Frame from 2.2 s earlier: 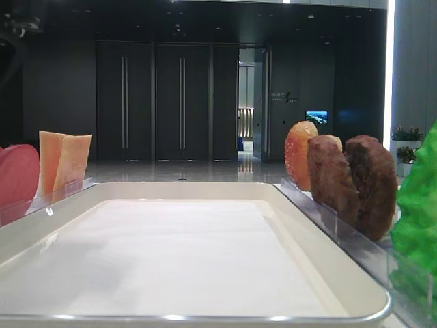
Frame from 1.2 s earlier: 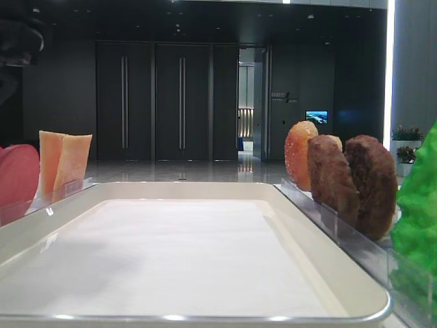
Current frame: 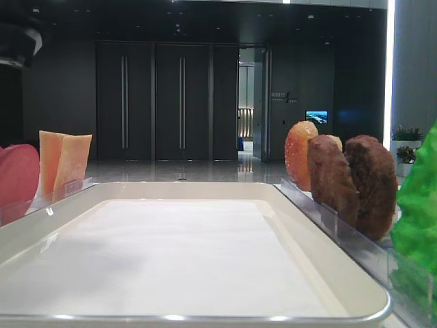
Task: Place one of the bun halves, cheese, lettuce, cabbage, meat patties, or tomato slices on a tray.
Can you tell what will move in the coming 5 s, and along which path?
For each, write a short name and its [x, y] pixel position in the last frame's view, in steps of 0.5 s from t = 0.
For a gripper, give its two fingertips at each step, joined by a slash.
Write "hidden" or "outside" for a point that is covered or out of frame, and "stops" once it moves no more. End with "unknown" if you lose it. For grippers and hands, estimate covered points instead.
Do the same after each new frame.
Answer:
toasted bottom bun half: hidden hidden hidden hidden hidden [135, 146] [151, 169] [180, 211] [180, 228] [166, 234] [157, 247]
black robot gripper: outside outside outside outside outside [128, 98]/[85, 109] [142, 121]/[102, 135] [169, 163]/[134, 181] [168, 183]/[133, 200] [155, 185]/[112, 207] [160, 172]/[84, 221]

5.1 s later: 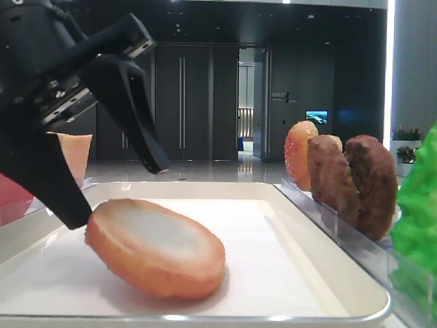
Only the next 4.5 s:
toasted bottom bun half: [156, 249] [148, 272] stops
black robot gripper: [160, 170]/[80, 223] [114, 130]/[31, 174] outside outside outside outside outside outside outside outside

